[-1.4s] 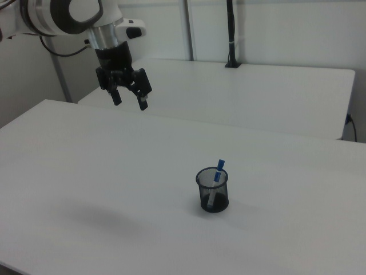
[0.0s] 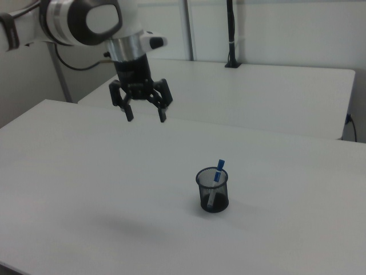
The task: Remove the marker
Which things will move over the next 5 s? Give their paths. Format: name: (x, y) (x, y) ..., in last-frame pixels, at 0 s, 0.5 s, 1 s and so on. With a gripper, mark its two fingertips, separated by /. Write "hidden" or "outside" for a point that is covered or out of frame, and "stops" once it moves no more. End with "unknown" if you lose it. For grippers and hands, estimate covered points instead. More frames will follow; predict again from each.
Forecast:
blue and white marker: (216, 183) (216, 183) (216, 183) (215, 182) (203, 160) (191, 138) (169, 150) (146, 167) (137, 175) stops
gripper: (163, 121)/(133, 121) (210, 144)/(181, 142) (229, 159)/(203, 156) (227, 168)/(216, 166) (225, 158)/(220, 157) (205, 118)/(200, 117) (158, 126)/(153, 125) (147, 156)/(143, 155) (149, 164)/(144, 163) (155, 157)/(137, 152) (147, 119)/(125, 112)

